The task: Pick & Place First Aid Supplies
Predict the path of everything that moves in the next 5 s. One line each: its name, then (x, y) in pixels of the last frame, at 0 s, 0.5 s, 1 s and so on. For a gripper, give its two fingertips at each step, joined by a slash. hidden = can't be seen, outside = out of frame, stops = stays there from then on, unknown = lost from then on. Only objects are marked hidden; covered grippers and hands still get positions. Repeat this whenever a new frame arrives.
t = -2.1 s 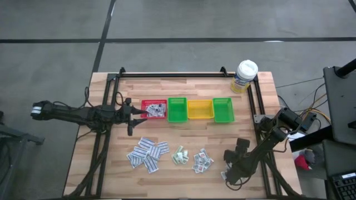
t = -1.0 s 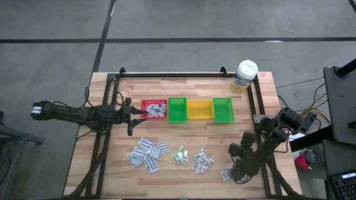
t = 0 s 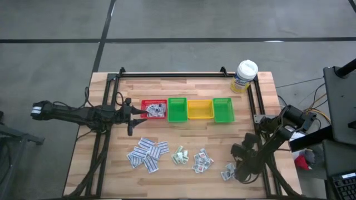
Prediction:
robot's right gripper: (243, 148)/(244, 144) (244, 150)/(245, 146) (245, 149)/(247, 145) (246, 146)/(250, 143) (247, 147)/(251, 144) (246, 147)/(250, 145) (241, 145)/(244, 144) (241, 143)/(243, 143) (241, 141)/(241, 141) (233, 137)/(233, 137) (215, 130)/(215, 130)

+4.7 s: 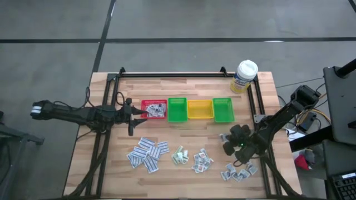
small gray-white packet: (225, 137) (215, 131) (205, 125) (195, 119) (186, 121) (183, 122) (181, 122) (175, 117) (170, 112) (164, 109) (157, 109)
robot's left gripper: (147, 113)/(147, 119) (157, 116)/(157, 122) (166, 117)/(166, 123) (179, 118)/(180, 124) (183, 122)/(183, 129) (182, 121)/(183, 127) (182, 119)/(183, 125) (182, 122)/(183, 122) (180, 119)/(180, 119) (159, 107)/(159, 107) (156, 109)/(156, 109)
robot's right gripper: (225, 136)/(225, 136) (211, 126)/(211, 126) (206, 117)/(206, 117) (197, 117)/(197, 117) (188, 119)/(188, 119) (187, 120)/(187, 120) (185, 121)/(185, 121) (185, 121)/(185, 121) (188, 120)/(188, 120) (194, 124)/(194, 124) (204, 133)/(204, 133)

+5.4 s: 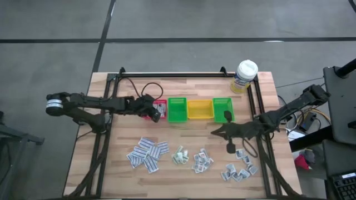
robot's left gripper: (158, 110)/(158, 111) (159, 109)/(160, 109) (154, 105)/(156, 107) (155, 110)/(157, 113) (156, 117)/(156, 121) (151, 116)/(151, 120) stops
robot's right gripper: (211, 133)/(211, 133) (213, 133)/(213, 133) (213, 134)/(213, 134) (219, 142)/(219, 142) (230, 149)/(230, 149) (236, 155)/(236, 155) (238, 154)/(238, 154) (242, 155)/(242, 155) (241, 156)/(241, 152) (242, 153)/(246, 150) (240, 152)/(244, 150)

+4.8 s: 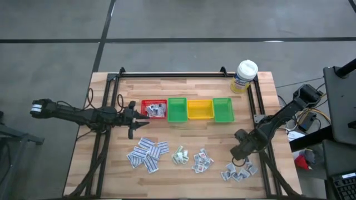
small gray-white packet: hidden hidden hidden hidden (219, 138) (209, 132) (203, 129) (196, 127) (192, 126) (190, 126) (189, 125)
robot's left gripper: (149, 118)/(149, 122) (149, 118)/(149, 122) (149, 118)/(149, 122) (149, 118)/(149, 122) (151, 119)/(151, 123) (157, 121)/(157, 125) (172, 124)/(172, 129) (185, 127)/(185, 131) (187, 126)/(188, 130) (187, 123)/(188, 127) (188, 124)/(188, 125)
robot's right gripper: (241, 152)/(245, 149) (241, 152)/(244, 149) (241, 151)/(242, 150) (240, 147)/(240, 147) (223, 137)/(223, 137) (209, 128)/(209, 127) (204, 126)/(205, 126) (197, 126)/(197, 126) (194, 124)/(194, 124) stops

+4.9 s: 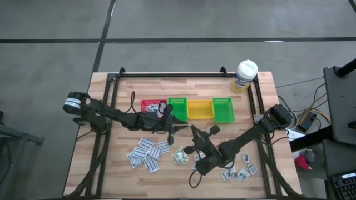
small gray-white packet: (189, 126) (188, 125) (185, 123) (176, 115) (169, 112) (163, 108) (159, 106) hidden hidden hidden (159, 106)
robot's left gripper: (188, 124)/(188, 126) (187, 125)/(187, 125) (183, 123)/(183, 123) (172, 114)/(172, 114) (163, 108)/(163, 108) (157, 107)/(157, 107) (157, 106)/(157, 106) (158, 107)/(158, 107) (158, 107)/(158, 107) (157, 106)/(160, 108) (152, 103)/(155, 105)
robot's right gripper: (191, 125)/(191, 125) (191, 125)/(191, 125) (191, 126)/(193, 123) (201, 126)/(203, 123) (211, 133)/(212, 131) (212, 144)/(212, 142) stops

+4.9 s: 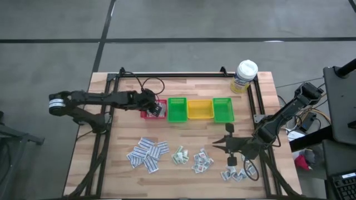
robot's left gripper: (153, 104)/(157, 106) (151, 100)/(154, 104) (154, 107)/(156, 111) (153, 110)/(154, 114) stops
robot's right gripper: (213, 145)/(213, 144) (214, 146)/(214, 144) (226, 155)/(226, 153) (242, 154)/(243, 153) (247, 158)/(248, 157) (246, 161)/(250, 159) (247, 158)/(251, 156) (244, 158)/(248, 157) (238, 155)/(241, 154) stops

